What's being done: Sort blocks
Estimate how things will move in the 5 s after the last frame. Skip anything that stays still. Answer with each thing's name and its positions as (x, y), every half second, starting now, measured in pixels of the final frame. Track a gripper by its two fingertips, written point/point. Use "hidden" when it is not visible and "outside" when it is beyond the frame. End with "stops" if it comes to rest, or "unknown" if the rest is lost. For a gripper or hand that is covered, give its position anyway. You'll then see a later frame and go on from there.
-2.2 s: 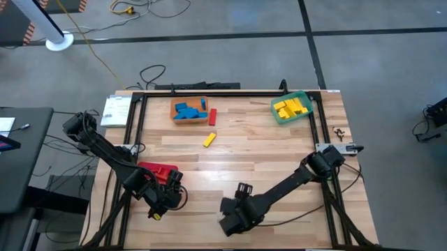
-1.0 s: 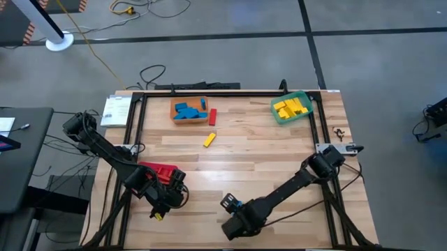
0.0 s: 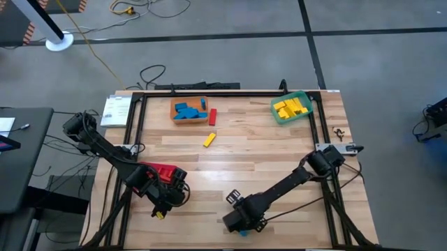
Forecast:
blue block: (241, 227) hidden hidden hidden hidden (236, 218) hidden hidden hidden hidden hidden
robot's right gripper: (246, 211)/(240, 206) (255, 214)/(250, 203) (246, 242)/(246, 228) (241, 228)/(245, 215) (244, 217)/(248, 205) (251, 220)/(248, 207) (239, 219)/(231, 208) (240, 224)/(230, 216) (240, 224)/(228, 219) (241, 221)/(231, 217) (239, 218)/(235, 215)

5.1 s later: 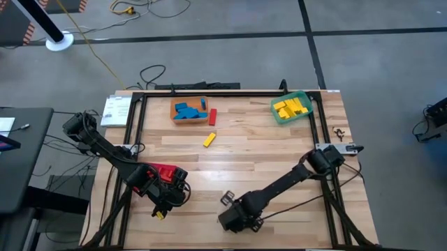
blue block: hidden hidden hidden (270, 104) (270, 105) (233, 102) (208, 101) (197, 103) (198, 104) (200, 106) (201, 107)
robot's left gripper: (189, 191)/(183, 202) (189, 191)/(183, 202) (190, 190)/(184, 200) (192, 187)/(187, 198) (192, 184)/(187, 194) (187, 182)/(183, 192) (189, 182)/(185, 193) (190, 183)/(186, 194) (190, 183)/(186, 194) (191, 182)/(187, 193) (195, 161)/(196, 172)
robot's right gripper: (240, 216)/(236, 213) (251, 181)/(250, 176) (252, 141)/(252, 137) (274, 109)/(276, 105) (273, 111)/(276, 107) (233, 105)/(235, 101) (209, 104)/(211, 101) (196, 105)/(198, 103) (198, 107)/(200, 104) (197, 108)/(201, 101) (219, 121)/(223, 112)

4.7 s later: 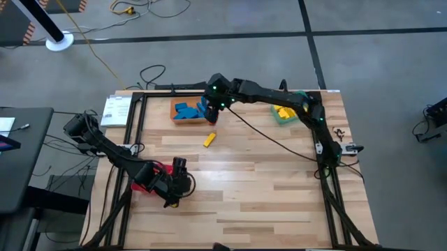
yellow block: (209, 139) (209, 139) (209, 139) (212, 139) (215, 139) (218, 145) (219, 157) (218, 166) (216, 167) stops
robot's left gripper: (192, 178)/(189, 189) (198, 157)/(200, 167) (200, 145)/(204, 153) (202, 140)/(207, 148) (209, 141)/(214, 149) (213, 146)/(214, 149) (214, 157)/(215, 161) (212, 166)/(211, 171) stops
robot's right gripper: (201, 112)/(205, 105) (233, 131)/(236, 120) (249, 157)/(252, 144) (252, 174)/(254, 160) (256, 182)/(259, 169) (258, 183)/(261, 171) (246, 174)/(248, 162) (225, 169)/(226, 157) (221, 175)/(221, 163) (218, 172)/(218, 163) (219, 171)/(218, 166)

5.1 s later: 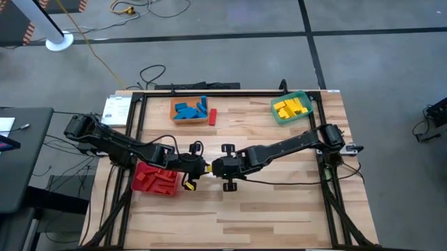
yellow block: (215, 169) hidden hidden hidden hidden hidden hidden (292, 107) hidden hidden hidden
robot's left gripper: (210, 167)/(209, 172) (207, 161)/(207, 171) (196, 168)/(195, 179) (194, 180)/(192, 191) (192, 189)/(188, 200) stops
robot's right gripper: (219, 171)/(219, 166) (234, 160)/(235, 155) (265, 128)/(268, 123) (288, 106)/(292, 103) (288, 109)/(293, 107) (289, 112)/(293, 110) (287, 114)/(295, 109) (269, 112)/(277, 106) (222, 115)/(228, 109) (215, 124)/(222, 119) (215, 120)/(222, 114)

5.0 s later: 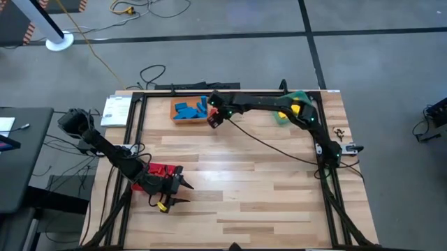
robot's left gripper: (194, 190)/(190, 202) (194, 187)/(192, 198) (201, 160)/(201, 171) (213, 143)/(214, 153) (219, 131)/(222, 140) (218, 118)/(221, 127) (208, 110)/(209, 119) (212, 115)/(212, 124) (210, 129)/(209, 138) (216, 128)/(216, 137) (214, 101)/(215, 111)
robot's right gripper: (215, 120)/(222, 114) (215, 128)/(221, 123) (231, 156)/(234, 147) (241, 184)/(243, 173) (255, 187)/(258, 177) (256, 191)/(258, 180) (256, 191)/(258, 180) (255, 190)/(258, 179) (255, 189)/(258, 179) (253, 186)/(256, 175) (253, 185)/(255, 175)

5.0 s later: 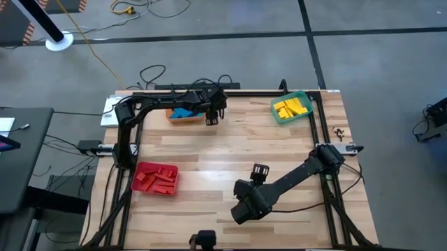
robot's left gripper: (214, 101)/(215, 111) (212, 106)/(212, 115) (210, 123)/(209, 132) (216, 142)/(214, 151) (210, 146)/(211, 157) (213, 153)/(217, 163) (212, 153)/(216, 162) (213, 152)/(216, 159) (213, 158)/(214, 160) (216, 160)/(217, 165) (223, 174)/(222, 181)
robot's right gripper: (253, 185)/(255, 175) (252, 185)/(254, 175) (252, 184)/(254, 173) (252, 183)/(254, 173) (251, 183)/(253, 172) (249, 179)/(251, 169) (248, 177)/(249, 167) (247, 177)/(249, 167) (247, 178)/(249, 168) (245, 177)/(247, 167) (241, 179)/(244, 170)

